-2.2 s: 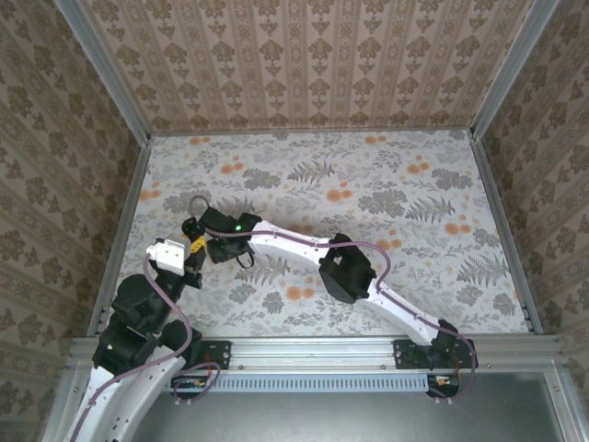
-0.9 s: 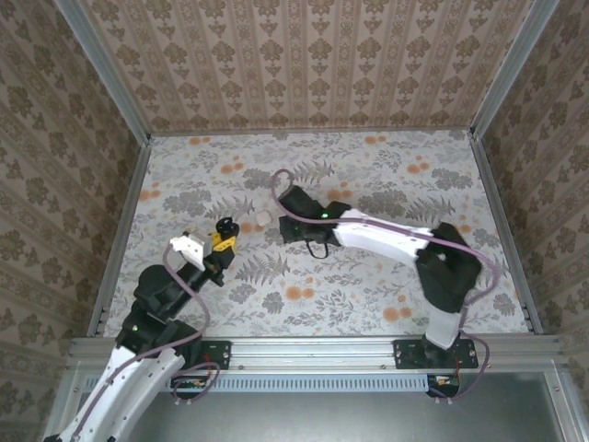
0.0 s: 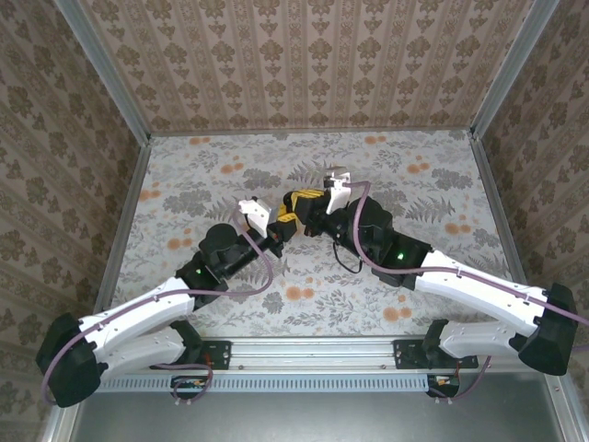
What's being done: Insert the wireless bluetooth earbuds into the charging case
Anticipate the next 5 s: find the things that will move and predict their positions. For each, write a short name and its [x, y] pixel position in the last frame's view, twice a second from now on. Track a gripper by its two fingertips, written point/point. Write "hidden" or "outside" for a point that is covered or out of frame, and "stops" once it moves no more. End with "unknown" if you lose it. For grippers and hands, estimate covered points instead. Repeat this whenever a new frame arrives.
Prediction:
robot's right gripper: [296, 195]/[299, 194] [297, 192]/[300, 191] [292, 190]/[295, 189] [291, 192]/[293, 191] [295, 194]/[297, 193] [298, 197]/[300, 196] [298, 200]/[300, 199] [297, 200]/[299, 200] [295, 201]/[297, 200] [285, 214]/[292, 211] [284, 210]/[297, 205]

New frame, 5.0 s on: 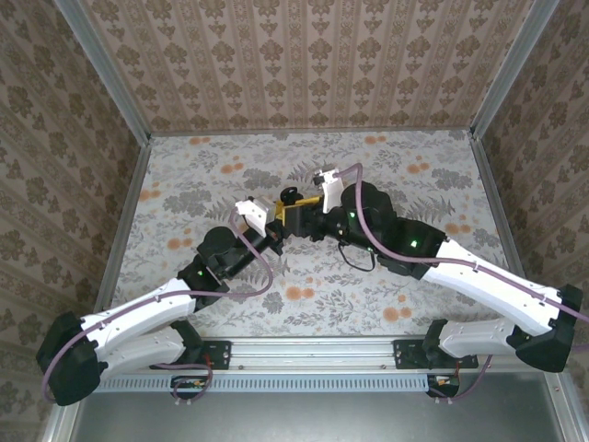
black round charging case: [292, 197] [288, 200] [294, 209] [293, 208] [293, 209] [293, 209] [294, 208] [297, 208] [299, 210] [302, 211] [305, 212]
black wireless earbud: [294, 201] [291, 203] [296, 213] [295, 212] [296, 212] [296, 213] [297, 212] [298, 211] hidden hidden hidden
robot's left gripper: [292, 205]/[295, 208] [288, 207]/[291, 210] [293, 216]/[296, 219] [293, 216]/[296, 220] [294, 216]/[296, 220] [292, 215]/[295, 218] [299, 220]/[301, 224] [298, 217]/[299, 221] [299, 217]/[301, 221] [305, 219]/[306, 223] [306, 220]/[307, 223]
robot's right gripper: [284, 210]/[297, 205] [311, 202]/[319, 201] [306, 211]/[310, 210] [299, 217]/[302, 217] [294, 221]/[297, 220] [305, 217]/[310, 215] [306, 216]/[315, 208] [299, 219]/[305, 212] [299, 218]/[303, 213] [297, 219]/[300, 215] [306, 214]/[313, 207]

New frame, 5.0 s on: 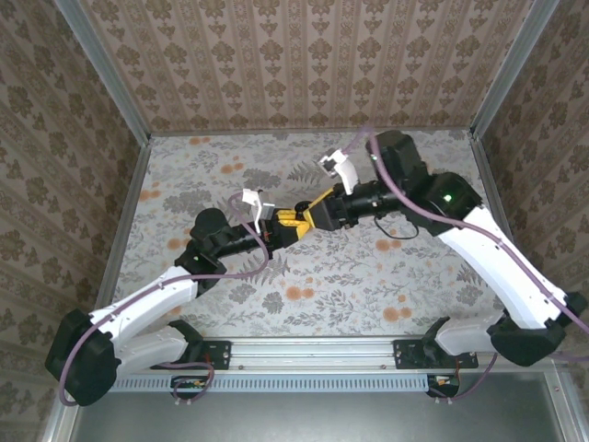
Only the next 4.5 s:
black round charging case: [305, 212] [306, 219] [304, 214] [306, 217] [312, 220] [304, 210] [300, 219] [304, 230] hidden [301, 227]
robot's left gripper: [306, 220]/[307, 223] [306, 225]/[307, 230] [303, 221]/[304, 224] [304, 224]/[306, 228] [311, 227]/[312, 230] [303, 215]/[305, 218] [289, 228]/[292, 229] [302, 234]/[307, 234] [276, 213]/[299, 219] [183, 225]/[216, 226]
robot's right gripper: [305, 215]/[312, 208] [304, 202]/[315, 203] [304, 213]/[308, 212] [314, 198]/[321, 199] [301, 203]/[307, 205] [297, 226]/[301, 227] [328, 215]/[346, 212] [381, 215]/[415, 216] [404, 208]/[438, 214] [403, 204]/[436, 207]

